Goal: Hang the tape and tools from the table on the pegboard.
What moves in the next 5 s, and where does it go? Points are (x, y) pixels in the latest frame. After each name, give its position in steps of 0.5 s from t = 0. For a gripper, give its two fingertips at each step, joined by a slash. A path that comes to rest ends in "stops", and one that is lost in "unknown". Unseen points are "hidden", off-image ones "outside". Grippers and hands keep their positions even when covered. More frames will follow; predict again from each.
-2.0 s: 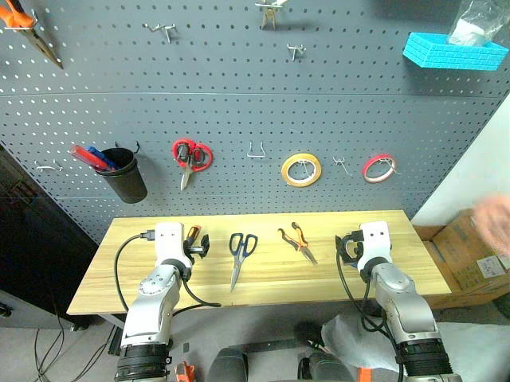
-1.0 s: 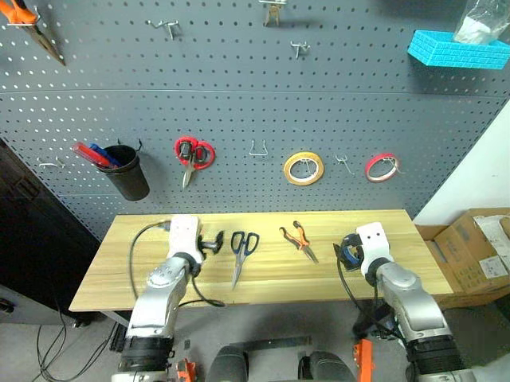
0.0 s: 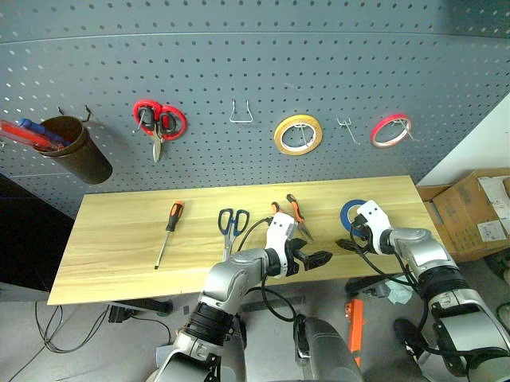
blue tape roll: (359, 218) (361, 216) (361, 216) (365, 217) (368, 219) (365, 166) (354, 163) (340, 161) (344, 157) (346, 150) (344, 144)
orange and black pliers: (293, 216) (296, 215) (296, 215) (295, 214) (293, 216) (293, 227) (293, 229) (293, 231) (295, 228) (295, 223) (295, 218)
blue-handled scissors: (231, 236) (232, 233) (232, 233) (231, 233) (229, 236) (231, 247) (231, 249) (232, 250) (234, 245) (233, 240) (231, 237)
orange and black screwdriver: (170, 230) (170, 228) (170, 228) (169, 228) (168, 231) (171, 241) (172, 242) (175, 242) (176, 238) (174, 234) (171, 231)
left gripper: (307, 242)/(332, 255) (302, 241)/(328, 252) (309, 235)/(336, 247) (308, 230)/(334, 241) (295, 216)/(320, 226) (289, 180)/(309, 184) (283, 183)/(304, 186) (276, 189)/(299, 193) (250, 231)/(275, 236) (241, 243)/(267, 246) (241, 241)/(268, 242)
right gripper: (335, 242)/(356, 220) (335, 233)/(357, 211) (344, 233)/(361, 214) (354, 231)/(360, 223) (350, 238)/(356, 233) (341, 187)/(349, 179) (335, 194)/(354, 183) (326, 204)/(356, 190) (301, 230)/(319, 209) (292, 234)/(305, 215) (293, 227)/(302, 214)

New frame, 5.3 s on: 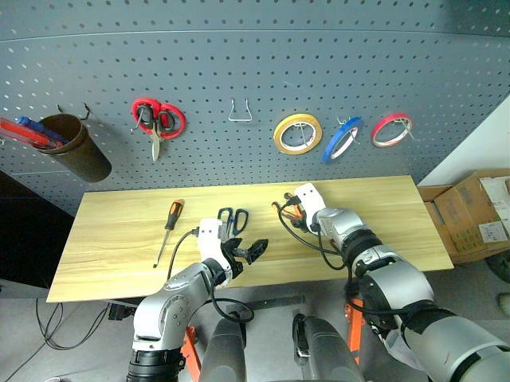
blue tape roll: (343, 140) (349, 139) (354, 147) (353, 151) (355, 154) (359, 155) (351, 150) (344, 146) (341, 144) (340, 144) (346, 149)
orange and black pliers: (296, 215) (295, 219) (266, 110) (251, 57) (261, 89) (270, 108) (259, 107) (250, 106) (248, 109) (249, 111) (258, 115)
blue-handled scissors: (230, 235) (232, 234) (236, 236) (237, 237) (241, 237) (242, 236) (237, 237) (233, 237) (231, 236) (225, 223) (202, 188)
orange and black screwdriver: (169, 229) (170, 228) (173, 228) (175, 228) (178, 227) (180, 227) (178, 228) (173, 231) (171, 232) (170, 232) (175, 232)
left gripper: (241, 240)/(268, 240) (236, 223)/(261, 223) (222, 190)/(240, 186) (217, 177)/(233, 172) (218, 181)/(234, 176) (215, 184)/(237, 177) (223, 232)/(249, 232) (217, 243)/(246, 245) (221, 246)/(237, 248) (219, 234)/(225, 235) (195, 201)/(201, 202)
right gripper: (293, 223)/(301, 214) (292, 227)/(303, 219) (261, 126)/(277, 119) (244, 76)/(262, 71) (253, 106)/(270, 102) (259, 147)/(287, 141) (283, 226)/(299, 197) (293, 247)/(302, 214) (298, 257)/(303, 222) (285, 242)/(297, 206) (262, 197)/(286, 163)

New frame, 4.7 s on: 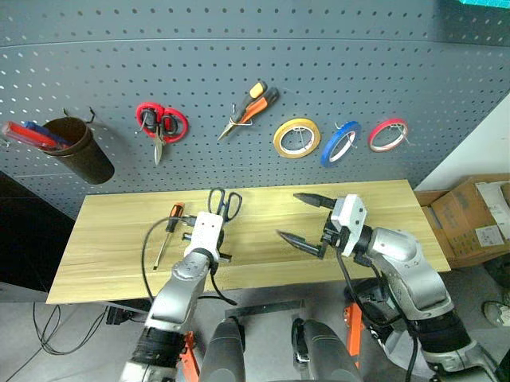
blue tape roll: (340, 144) (349, 153) (349, 158) (347, 160) (344, 161) (337, 160) (337, 151) (337, 140) (338, 137) (344, 146) (350, 161)
orange and black pliers: (249, 111) (263, 119) (265, 124) (267, 127) (265, 128) (257, 129) (250, 118) (243, 106) (241, 101) (252, 110) (268, 125)
blue-handled scissors: (221, 216) (189, 169) (177, 155) (184, 155) (187, 154) (180, 154) (167, 148) (153, 139) (147, 137) (161, 141) (185, 149)
orange and black screwdriver: (170, 232) (178, 232) (182, 235) (184, 237) (183, 238) (178, 241) (174, 237) (171, 232) (171, 233) (147, 183) (94, 73)
left gripper: (215, 227)/(221, 228) (182, 183)/(187, 185) (172, 170)/(178, 171) (177, 175)/(190, 176) (167, 167)/(197, 166) (162, 209)/(194, 208) (157, 215)/(186, 215) (155, 216)/(179, 216) (164, 220)/(179, 220) (143, 169)/(155, 170) (86, 56)/(100, 56)
right gripper: (276, 231)/(292, 194) (253, 174)/(281, 142) (256, 168)/(285, 137) (260, 165)/(290, 135) (262, 166)/(292, 136) (252, 199)/(280, 168) (228, 221)/(253, 188) (217, 229)/(239, 197) (217, 225)/(239, 195) (231, 195)/(256, 172) (219, 154)/(249, 138)

